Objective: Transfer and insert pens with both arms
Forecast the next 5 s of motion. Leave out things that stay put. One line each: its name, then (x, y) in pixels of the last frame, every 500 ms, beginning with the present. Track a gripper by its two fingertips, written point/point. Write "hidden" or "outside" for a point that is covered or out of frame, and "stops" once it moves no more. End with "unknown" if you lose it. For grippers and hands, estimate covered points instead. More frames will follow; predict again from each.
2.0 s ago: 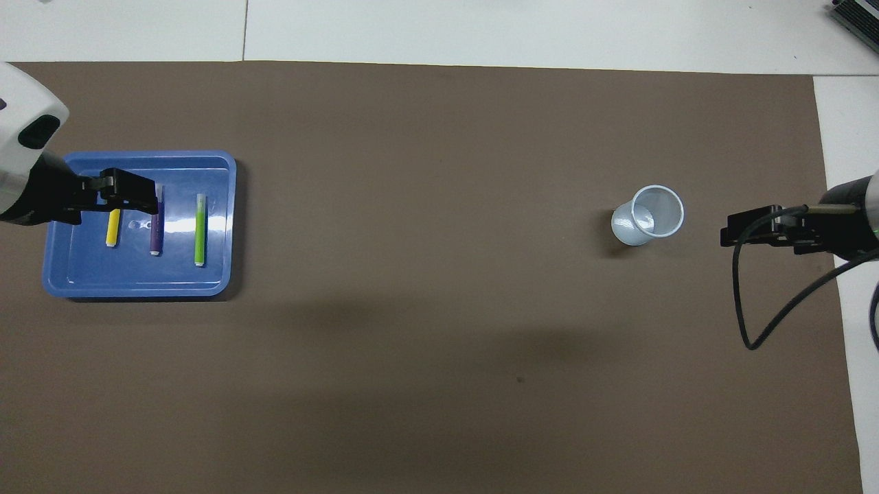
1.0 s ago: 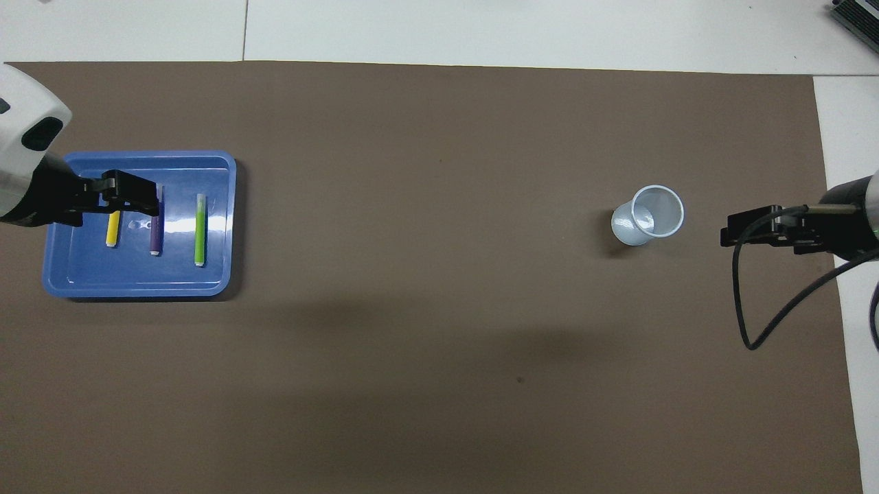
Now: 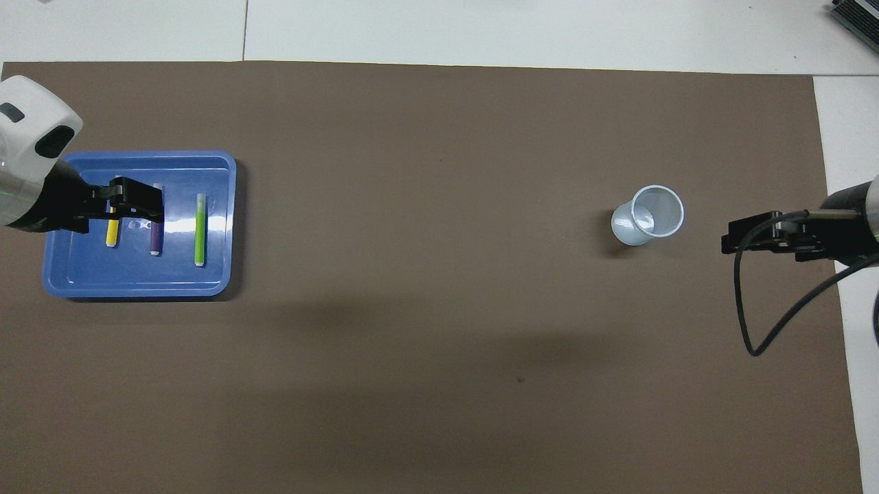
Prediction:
robot's left gripper: (157, 213)/(86, 224) (152, 207)/(81, 220) (152, 201)/(83, 215) (152, 201)/(83, 215) (149, 198)/(81, 212) (161, 197)/(101, 209) (192, 180)/(139, 191) (206, 186)/(157, 193) (213, 201)/(168, 208) (211, 210)/(181, 214) (201, 212)/(192, 213)
robot's right gripper: (794, 253)/(727, 245) (796, 254)/(730, 246) (797, 254)/(730, 246) (796, 254)/(729, 246) (795, 256)/(728, 248) (796, 257)/(729, 249) (811, 258)/(744, 247) (812, 261)/(746, 250) (847, 259)/(782, 263) (866, 267)/(800, 278) (813, 281)/(749, 283)

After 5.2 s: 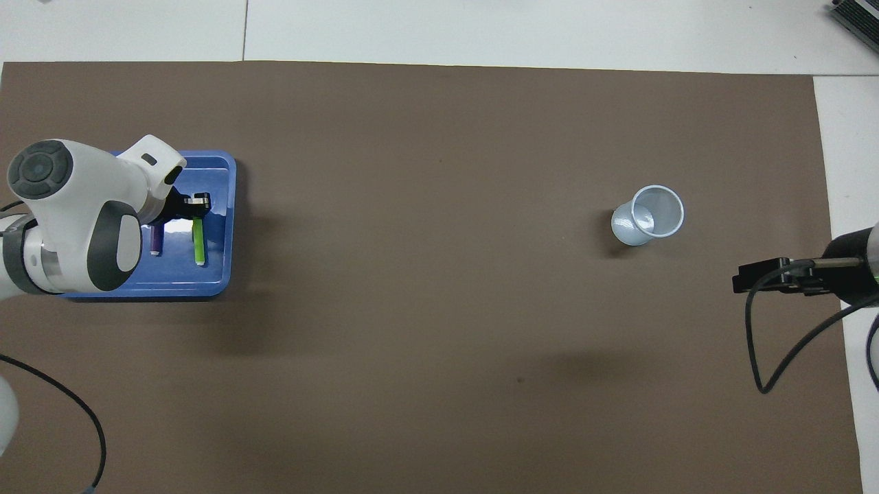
green pen: (198, 229) (185, 208) (218, 189) (294, 196) (373, 207) (420, 215) (465, 214) (482, 212) (483, 208) stops
robot's left gripper: (199, 211)/(191, 212) (182, 188)/(173, 190) (212, 165)/(203, 170) (274, 163)/(268, 171) (353, 189)/(348, 198) (396, 206)/(394, 217) (434, 205)/(434, 216) (457, 205)/(457, 216) (458, 202)/(458, 213) stops
robot's right gripper: (802, 288)/(738, 285) (768, 297)/(707, 285) (706, 290)/(653, 276) (652, 251)/(616, 231) (621, 227)/(594, 207) (569, 220)/(535, 208) (550, 220)/(514, 213) (538, 221)/(504, 216) (529, 216)/(507, 212) (530, 210)/(508, 206) (529, 207)/(508, 203)

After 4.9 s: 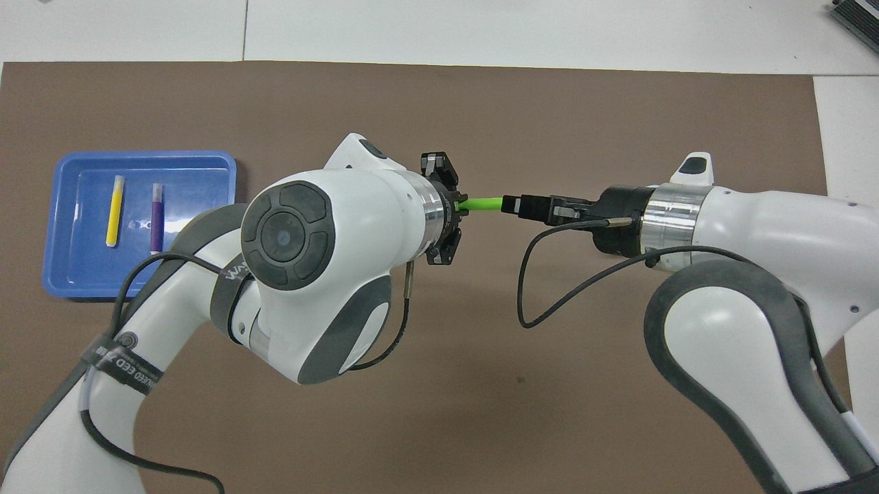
green pen: (485, 203) (485, 203) (486, 203) (487, 202) (496, 200) (551, 201) (641, 207) (679, 208) (682, 206) (676, 213) (672, 214)
robot's left gripper: (460, 196)/(461, 208) (460, 196)/(461, 208) (460, 196)/(461, 207) (460, 197)/(460, 208) (463, 198)/(463, 210) (458, 185)/(460, 229) (385, 206)/(368, 247) (312, 209)/(281, 240) (220, 208)/(182, 227) (174, 209)/(136, 219) (147, 213)/(111, 218)
robot's right gripper: (530, 208)/(508, 204) (527, 204)/(509, 200) (524, 203)/(511, 201) (518, 201)/(510, 200) (521, 200)/(514, 198) (576, 201)/(568, 201) (669, 203)/(660, 205) (705, 202)/(696, 205) (705, 199)/(696, 202) (696, 205)/(687, 208) (692, 206)/(683, 209)

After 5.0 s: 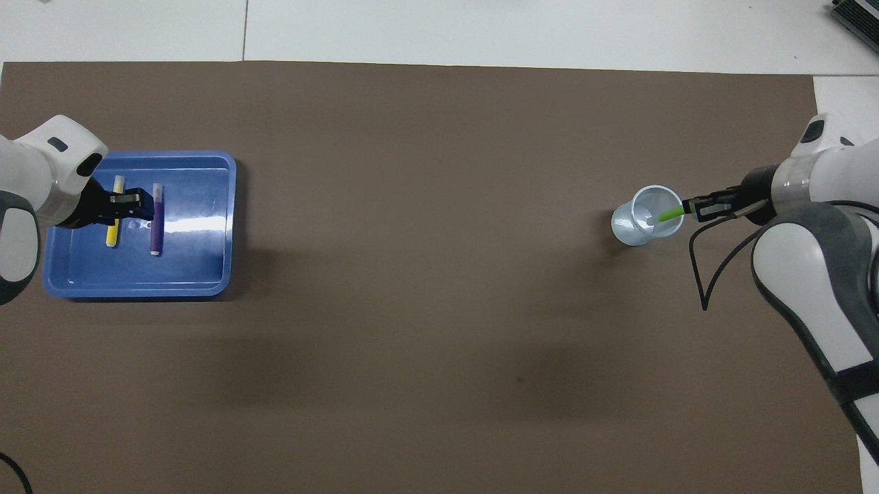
green pen: (672, 214) (667, 218) (656, 219) (649, 208) stops
purple pen: (157, 220) (157, 220) (157, 220) (157, 220) (157, 220) (158, 219) (163, 216) (159, 208) (200, 203) (284, 206) (375, 213)
robot's left gripper: (147, 212)/(111, 217) (154, 206)/(113, 211) (160, 202)/(106, 208) (170, 203)/(119, 209) (176, 206)/(127, 211) (178, 209)/(140, 212) (171, 211)/(161, 212) (161, 211)/(153, 212) (196, 188)/(187, 192) (290, 195)/(283, 202) (362, 199)/(358, 208)
robot's right gripper: (692, 206)/(683, 209) (689, 207)/(681, 209) (709, 201)/(669, 213) (745, 197)/(695, 212) (772, 210)/(719, 224) (777, 210)/(723, 225) (786, 210)/(731, 224) (816, 214)/(757, 226) (831, 216)/(771, 227) (824, 228)/(764, 240) (828, 246)/(769, 257)

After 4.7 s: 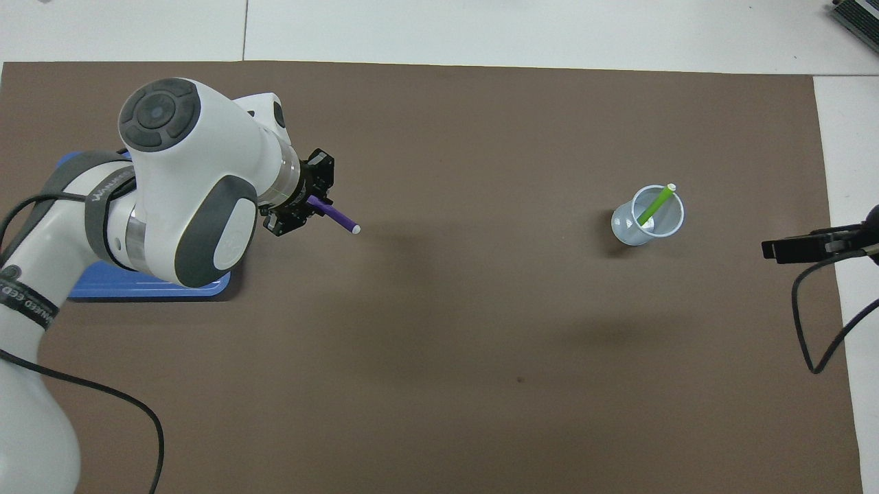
purple pen: (328, 210) (413, 216) (473, 217) (488, 211) (493, 207) (498, 204) (504, 203) (510, 204) (525, 205) (544, 215) (557, 219)
robot's left gripper: (326, 200)/(320, 208) (402, 205)/(399, 215) (464, 214)/(464, 224) (472, 204)/(474, 215) (476, 201)/(477, 211) (482, 200)/(484, 211) (488, 197)/(490, 208) (492, 198)/(494, 208) (508, 199)/(511, 210) (526, 209)/(529, 219) (539, 212)/(542, 222)
robot's right gripper: (824, 239)/(766, 250) (828, 247)/(769, 258) (828, 248)/(769, 258) (828, 248)/(769, 258) (829, 259)/(771, 270) (800, 255)/(745, 269) (738, 244)/(693, 253) (674, 224)/(638, 227) (638, 223)/(602, 229) (631, 216)/(593, 223) (636, 199)/(599, 206)

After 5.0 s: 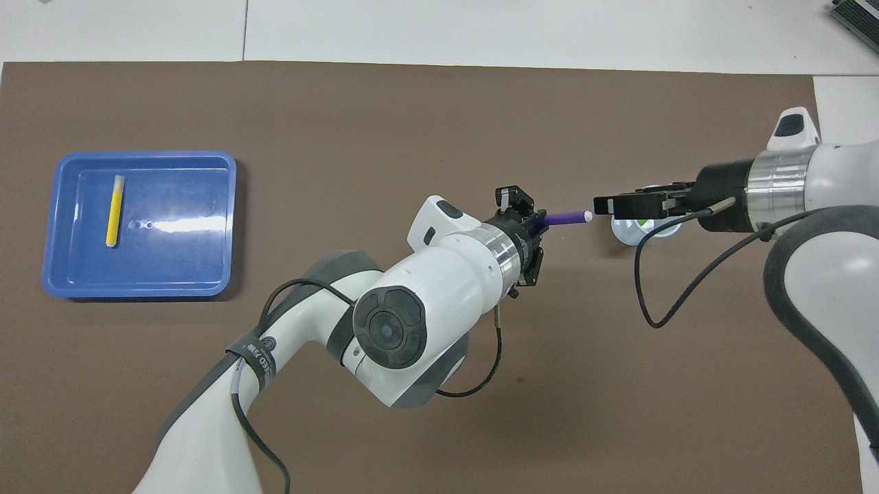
purple pen: (558, 220) (559, 216) (557, 214) (556, 211) (555, 209) (555, 209) (594, 208) (643, 210) (683, 218) (669, 217) (665, 209)
robot's left gripper: (540, 212)/(542, 222) (541, 208)/(543, 219) (540, 207)/(542, 217) (540, 203)/(542, 214) (538, 201)/(540, 211) (538, 200)/(540, 210) (516, 172)/(527, 214) (432, 127)/(452, 184) (365, 90)/(393, 148) (361, 101)/(369, 163) (271, 128)/(250, 182)
robot's right gripper: (636, 199)/(599, 206) (604, 196)/(567, 201) (594, 201)/(568, 205) (584, 203)/(563, 206) (576, 205)/(565, 206) (575, 204)/(566, 206) (590, 201)/(581, 202) (685, 201)/(675, 204) (704, 215)/(694, 217) (691, 210)/(677, 213) (728, 203)/(680, 212)

